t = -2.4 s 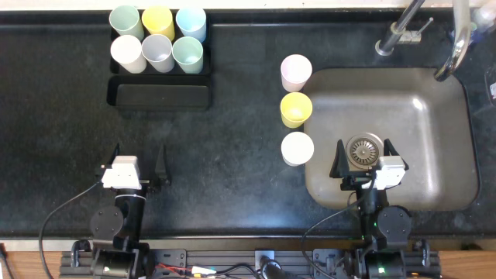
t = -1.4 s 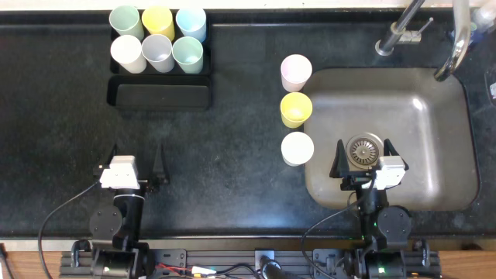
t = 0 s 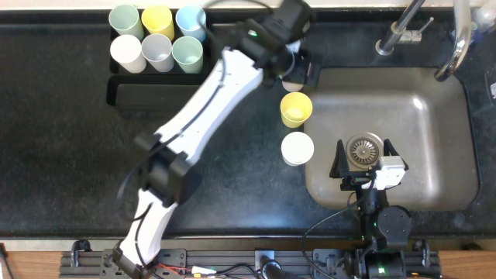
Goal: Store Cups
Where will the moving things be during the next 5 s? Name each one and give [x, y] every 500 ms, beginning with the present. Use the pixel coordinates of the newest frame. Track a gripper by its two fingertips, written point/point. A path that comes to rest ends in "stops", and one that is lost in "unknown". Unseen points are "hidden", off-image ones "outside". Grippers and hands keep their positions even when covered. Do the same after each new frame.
pink cup: [296, 73] [296, 73] [296, 73] [242, 80] [174, 89] [106, 98] [112, 85] [116, 81] [118, 83] stops
left gripper: [271, 62]/[308, 81] [274, 68]/[298, 81] [277, 75]/[287, 81] [226, 85]/[232, 87] [162, 95]/[167, 96] [98, 106]/[101, 105] [103, 91]/[107, 90] [105, 85]/[111, 84] [106, 86]/[113, 85] [136, 84]/[151, 87] [210, 78]/[241, 93]

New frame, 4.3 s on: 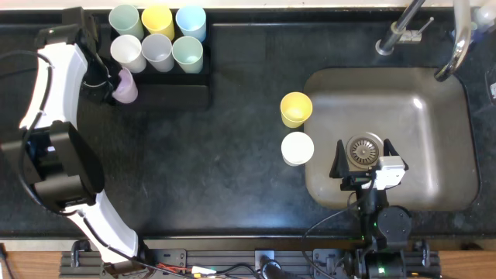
yellow cup: [296, 109] [296, 109] [296, 109] [296, 109] [296, 109] [272, 98] [212, 86] [145, 79] [149, 81] [151, 84] [152, 85]
left gripper: [106, 86]/[115, 85] [181, 80]/[205, 91] [244, 79]/[278, 97] [261, 97]/[281, 107] [279, 115]/[284, 117] [257, 104]/[262, 106] [200, 92]/[205, 93] [136, 85]/[141, 85] [140, 87]/[145, 87] [142, 88]/[148, 88] [140, 94]/[149, 94]

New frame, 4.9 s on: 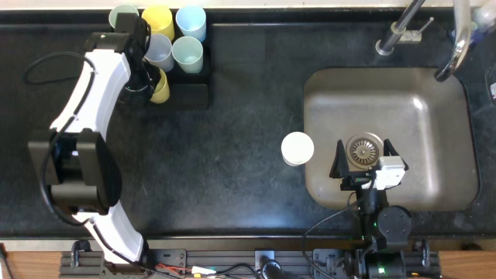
left gripper: [144, 89]/[150, 89] [126, 111]/[147, 114] [107, 134]/[144, 138] [102, 147]/[148, 151] [117, 145]/[161, 146] stops
right gripper: [340, 139]/[387, 139] [340, 139]/[387, 139] [340, 139]/[387, 139] [340, 139]/[387, 139] [340, 139]/[387, 139] [340, 139]/[387, 139] [340, 139]/[387, 139] [340, 139]/[387, 139] [340, 140]/[387, 139] [343, 161]/[389, 161] [308, 158]/[349, 142]

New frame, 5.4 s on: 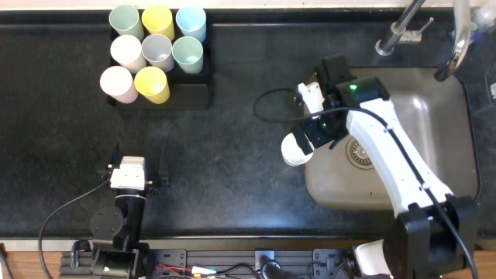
white cup: [297, 149] [301, 148] [294, 119] [223, 87] [194, 79] [193, 86] [194, 91] [193, 91] [189, 89] stops
right gripper: [306, 153]/[342, 136] [313, 147]/[319, 146] [307, 122]/[312, 121] [236, 94]/[241, 92] [205, 87]/[210, 84] [203, 93]/[208, 90] [204, 97]/[208, 95] [200, 100]/[212, 94] [230, 89]/[259, 79] [318, 57]/[367, 53] [366, 54]/[426, 53]

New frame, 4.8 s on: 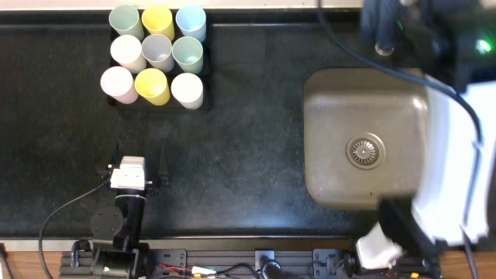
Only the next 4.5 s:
right gripper: [370, 37]/[431, 37] [359, 79]/[419, 77] [339, 121]/[389, 118] [334, 140]/[381, 137] [350, 137]/[398, 139] stops

